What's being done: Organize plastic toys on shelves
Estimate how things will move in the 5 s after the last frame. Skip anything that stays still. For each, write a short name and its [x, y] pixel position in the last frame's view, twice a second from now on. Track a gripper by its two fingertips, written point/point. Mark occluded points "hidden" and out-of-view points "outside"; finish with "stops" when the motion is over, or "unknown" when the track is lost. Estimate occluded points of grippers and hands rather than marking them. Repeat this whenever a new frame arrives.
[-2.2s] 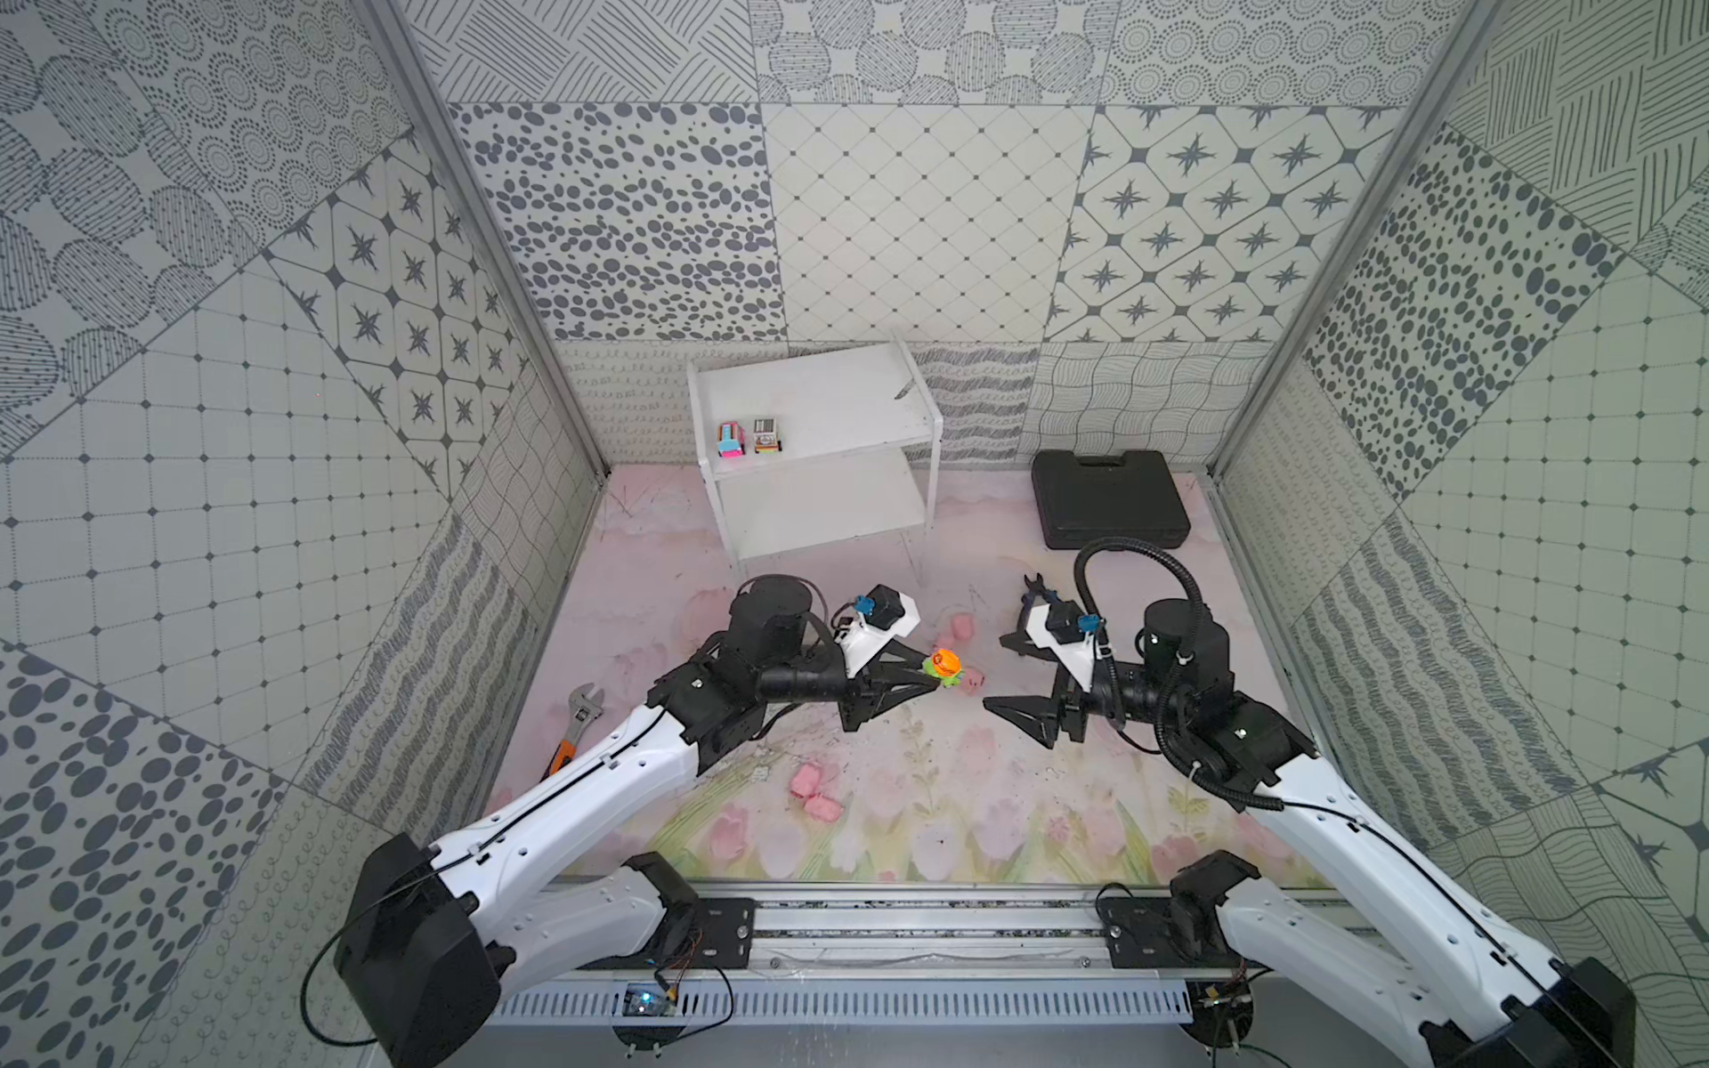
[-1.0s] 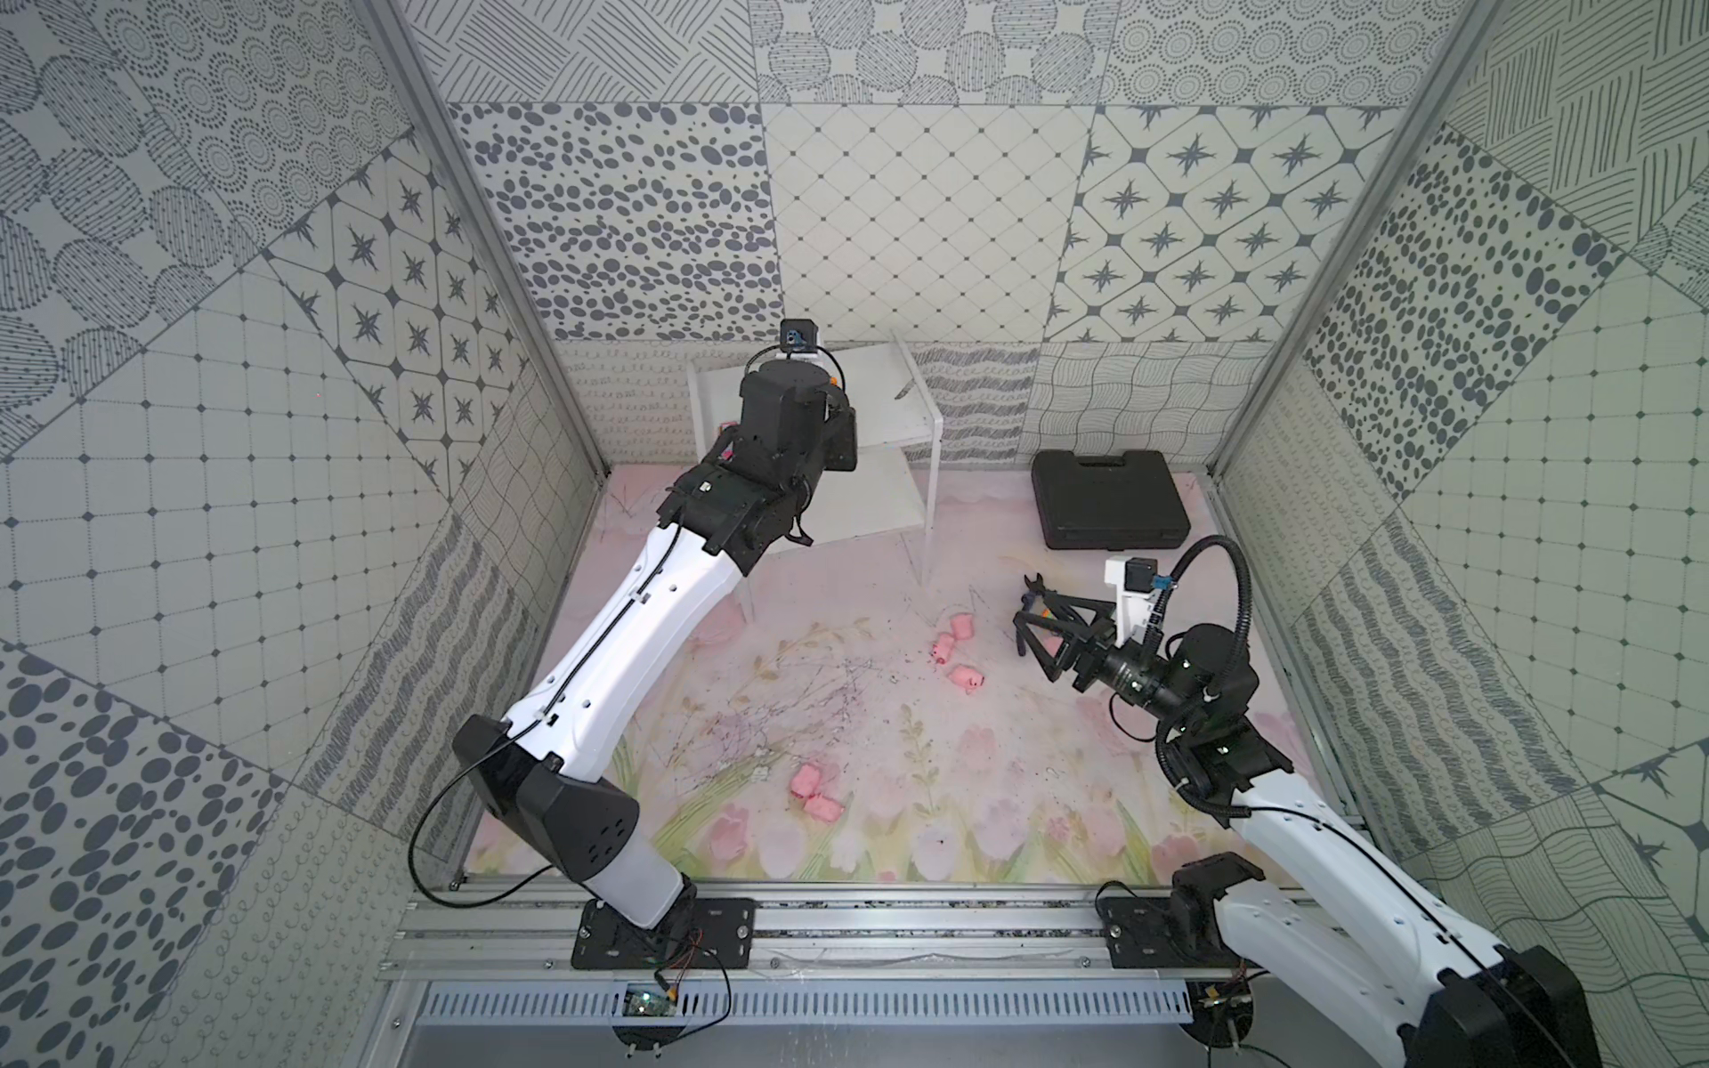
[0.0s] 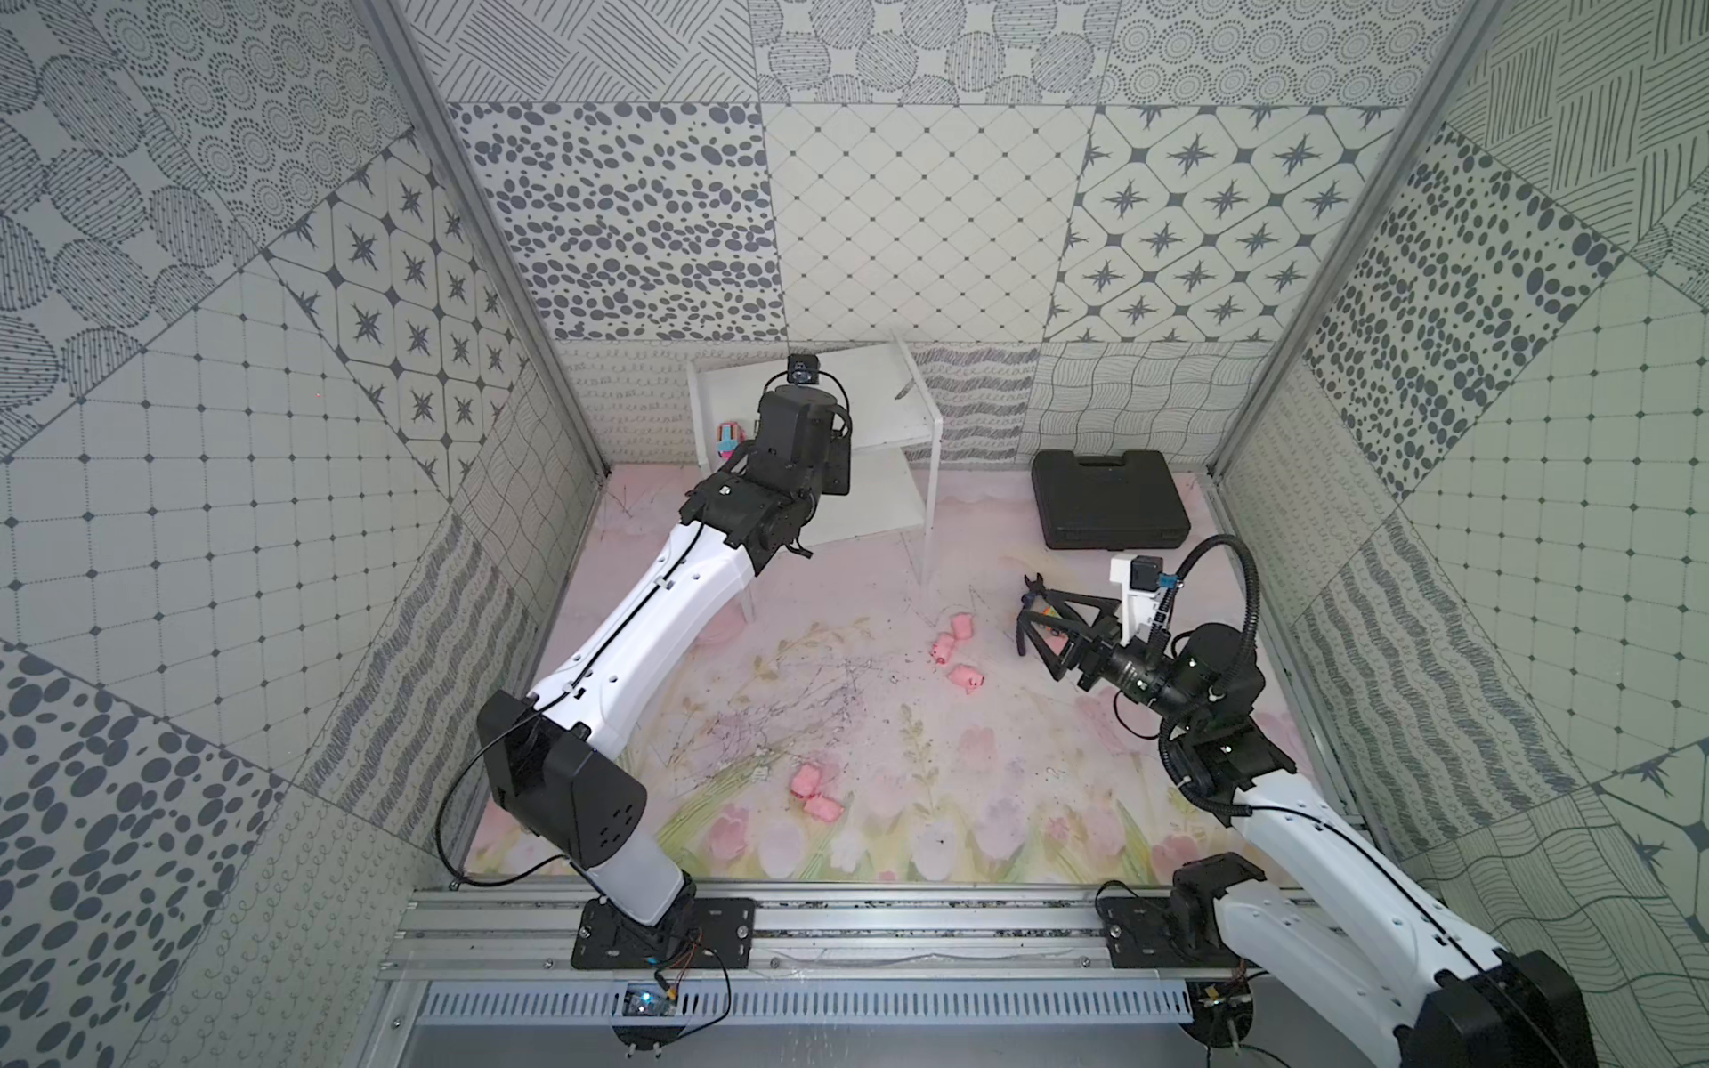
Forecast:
robot's left gripper: [804, 438]/[833, 440] [776, 421]/[848, 424] [765, 378]/[815, 363] [783, 427]/[830, 419] [778, 419]/[830, 412] [683, 500]/[742, 476] [656, 597]/[708, 560] [661, 619]/[711, 580] stops
robot's right gripper: [1022, 614]/[1050, 596] [1017, 616]/[1045, 599] [1013, 600]/[1038, 587] [1010, 595]/[1032, 584] [1002, 573]/[1021, 558] [869, 448]/[887, 449] [810, 398]/[836, 411] [805, 396]/[836, 413] [805, 412]/[831, 426] stops

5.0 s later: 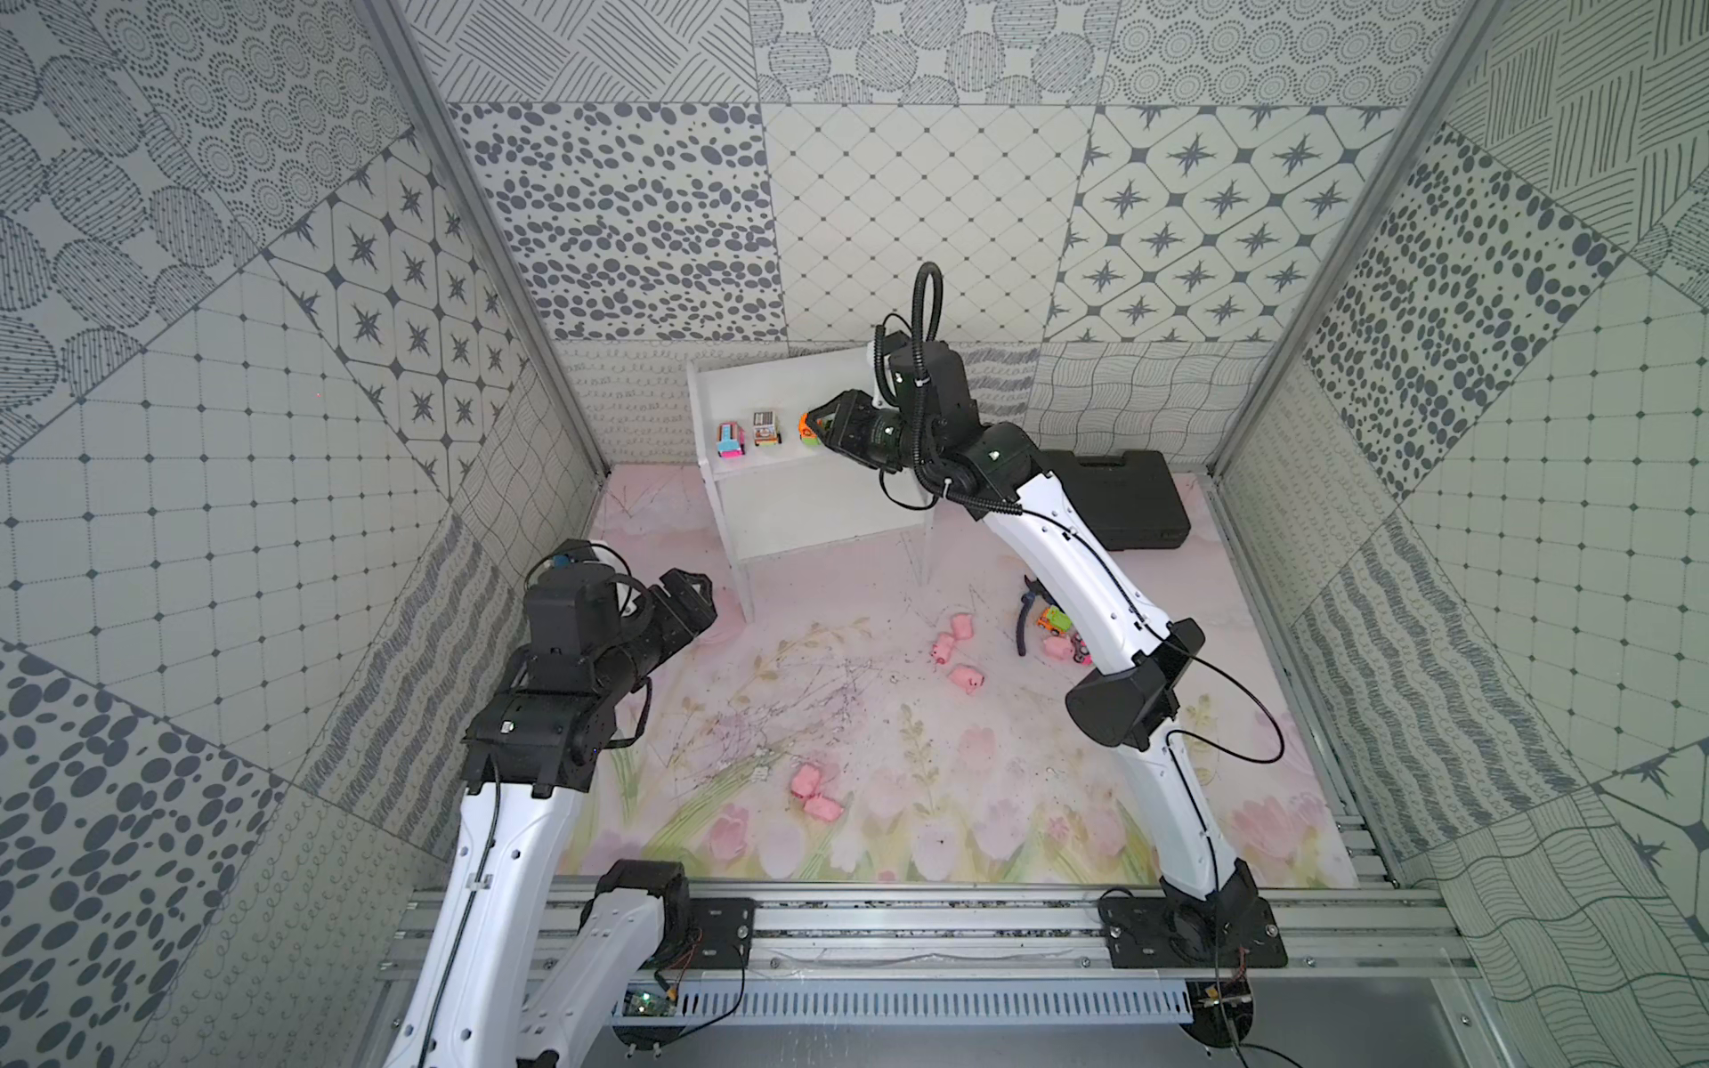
robot's left gripper: [657, 621]/[708, 581] [655, 622]/[706, 582] [655, 626]/[706, 586] [658, 623]/[708, 583] [654, 617]/[704, 576] [659, 577]/[705, 538] [716, 399]/[753, 368] [801, 381]/[844, 371] [797, 391]/[844, 387] [798, 400]/[844, 398] [797, 410]/[841, 409]
robot's right gripper: [810, 414]/[829, 425] [810, 411]/[827, 421] [804, 410]/[818, 420] [809, 409]/[827, 421] [812, 398]/[842, 403] [793, 406]/[835, 398] [957, 448]/[995, 443] [1036, 552]/[1066, 560] stops

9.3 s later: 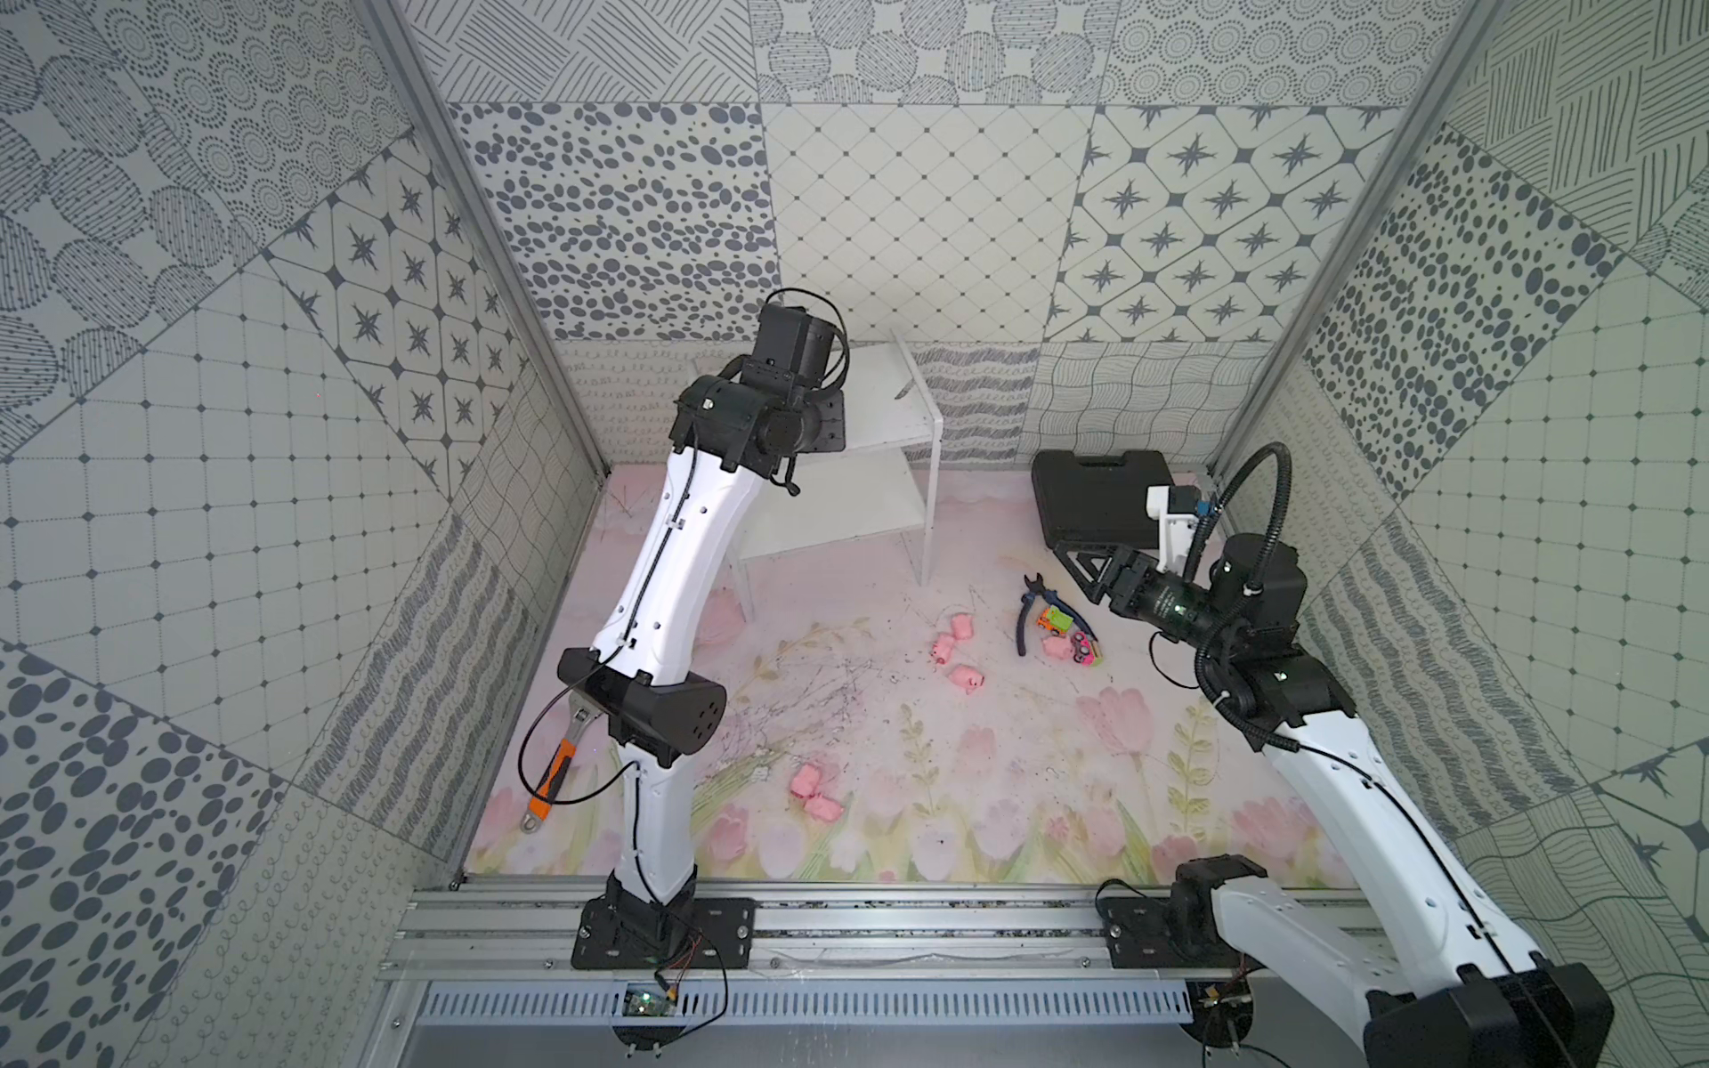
robot's left gripper: [802, 420]/[827, 419] [800, 417]/[830, 415] [797, 417]/[831, 414] [801, 418]/[828, 416] [804, 411]/[828, 409] [791, 408]/[836, 401] [760, 415]/[828, 403] [791, 617]/[841, 609] [801, 687]/[843, 670] [784, 682]/[825, 662] [781, 674]/[821, 652]
robot's right gripper: [1058, 547]/[1080, 555] [1062, 548]/[1084, 556] [1062, 548]/[1084, 556] [1062, 548]/[1084, 556] [1063, 548]/[1085, 555] [1062, 548]/[1084, 556] [1057, 560]/[1087, 565] [1049, 641]/[1086, 646] [1055, 645]/[1092, 623] [1052, 636]/[1074, 618] [1044, 630]/[1064, 613]

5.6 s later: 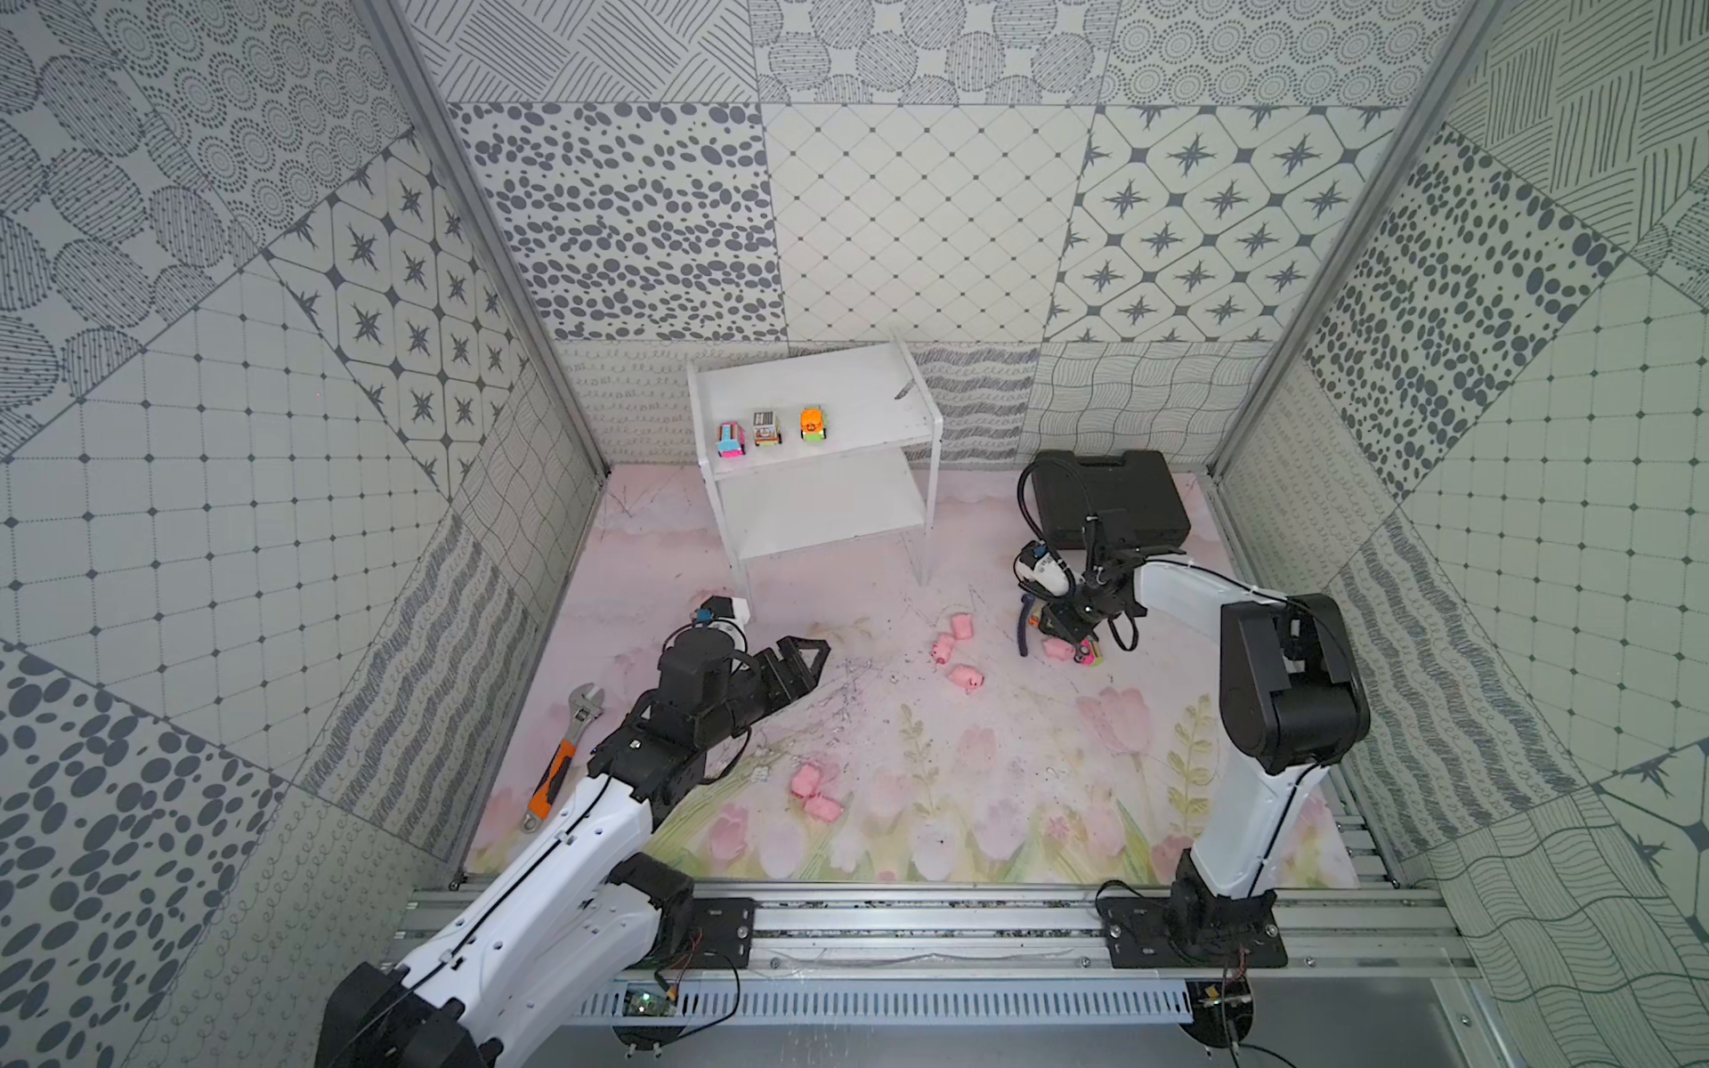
green and orange toy truck: hidden [1056, 607] [1002, 608] [975, 598] [972, 601] [969, 603] [968, 605] [967, 606] [965, 617] [964, 633] [962, 645]
robot's left gripper: [788, 671]/[827, 648] [843, 651]/[873, 628] [904, 670]/[943, 670] [948, 628]/[997, 676] [956, 592]/[988, 626] [965, 592]/[987, 619] [960, 598]/[975, 621] [958, 595]/[971, 619] [955, 604]/[961, 631] [954, 621]/[956, 649] [951, 635]/[951, 662]
robot's right gripper: [1042, 629]/[1054, 617] [1060, 601]/[1073, 588] [1009, 600]/[1020, 592] [987, 592]/[995, 590] [985, 595]/[990, 596] [982, 599]/[987, 599] [979, 600]/[985, 601] [985, 594]/[996, 596] [992, 613]/[997, 608] [972, 618]/[977, 615] [966, 636]/[973, 632]

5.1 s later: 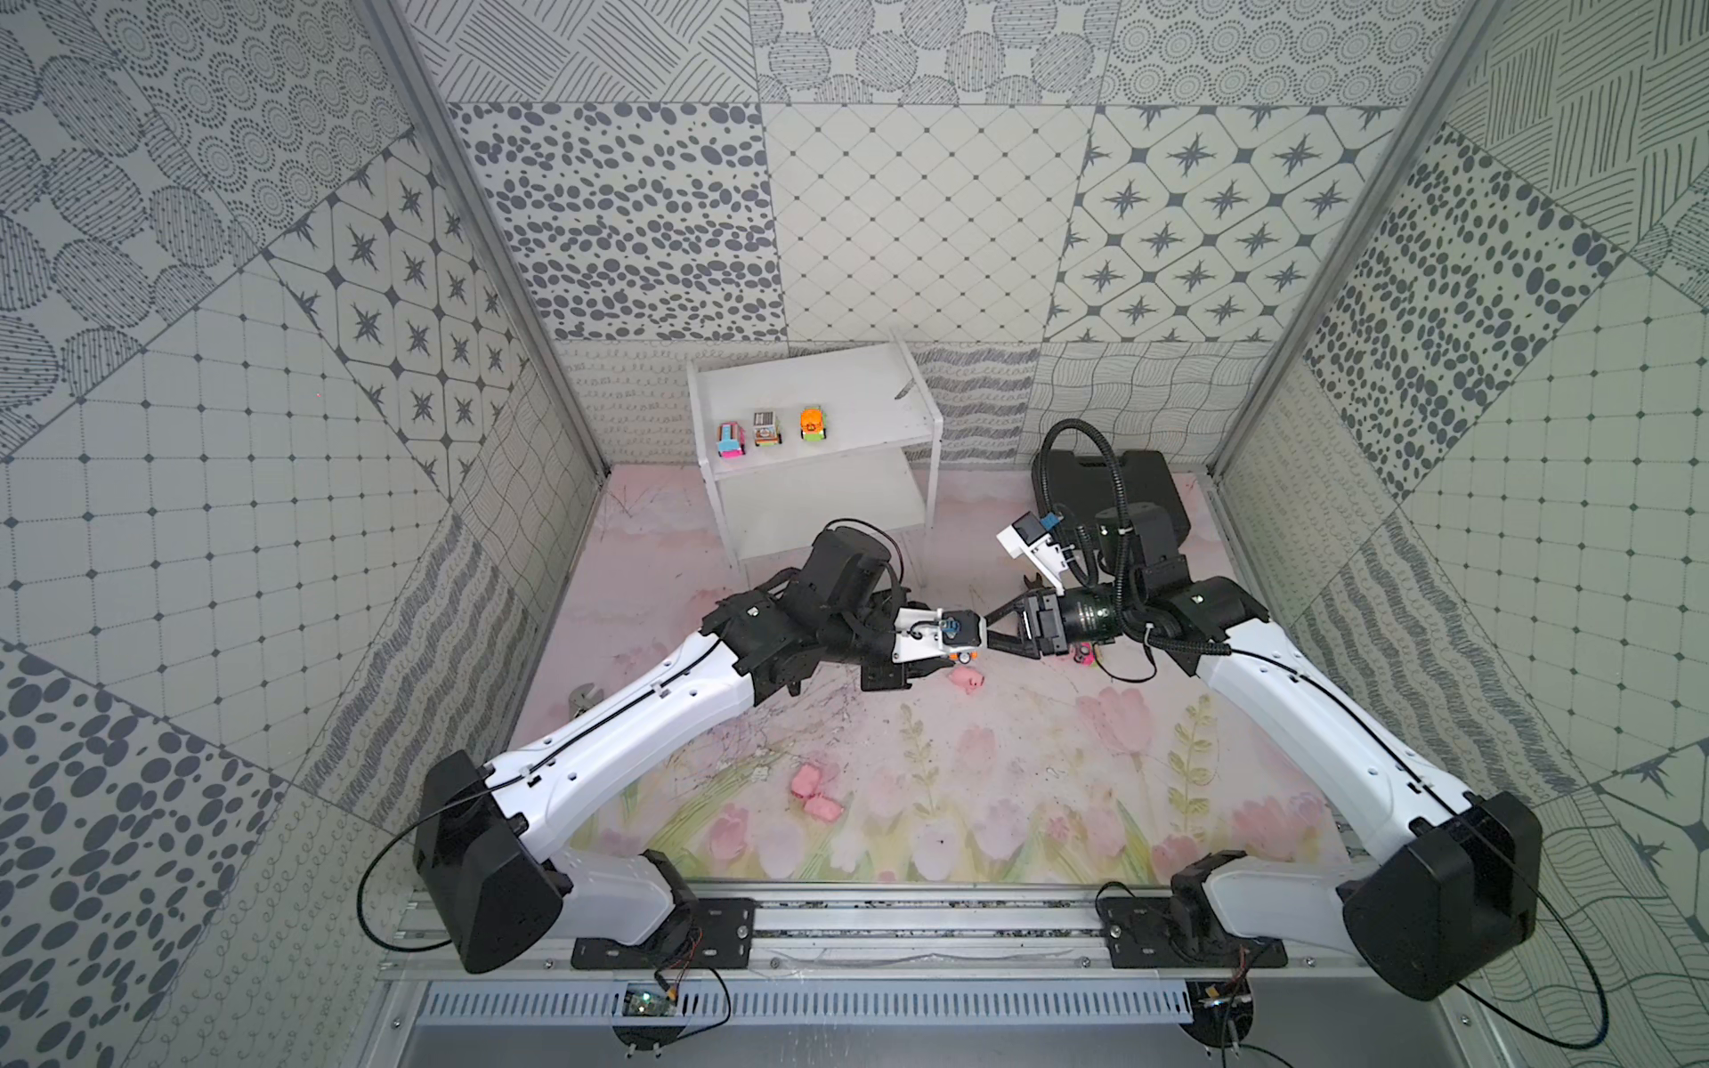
green and orange toy truck: [961, 646] [961, 646] [961, 646] [964, 622] [944, 517] [885, 432] [852, 405] hidden hidden hidden [852, 417]
robot's left gripper: [951, 636]/[951, 664] [953, 635]/[953, 663] [952, 634]/[953, 663] [945, 605]/[951, 687] [815, 635]/[874, 686] [791, 664]/[857, 681] [778, 665]/[843, 678] [767, 660]/[834, 672] stops
robot's right gripper: [966, 638]/[973, 634] [961, 641]/[969, 638] [960, 639]/[964, 638] [967, 623]/[970, 622] [967, 513]/[972, 509] [886, 423]/[900, 419] [851, 399]/[872, 394] [838, 399]/[861, 392] [824, 394]/[862, 380] [878, 407]/[927, 386] [864, 430]/[904, 397]

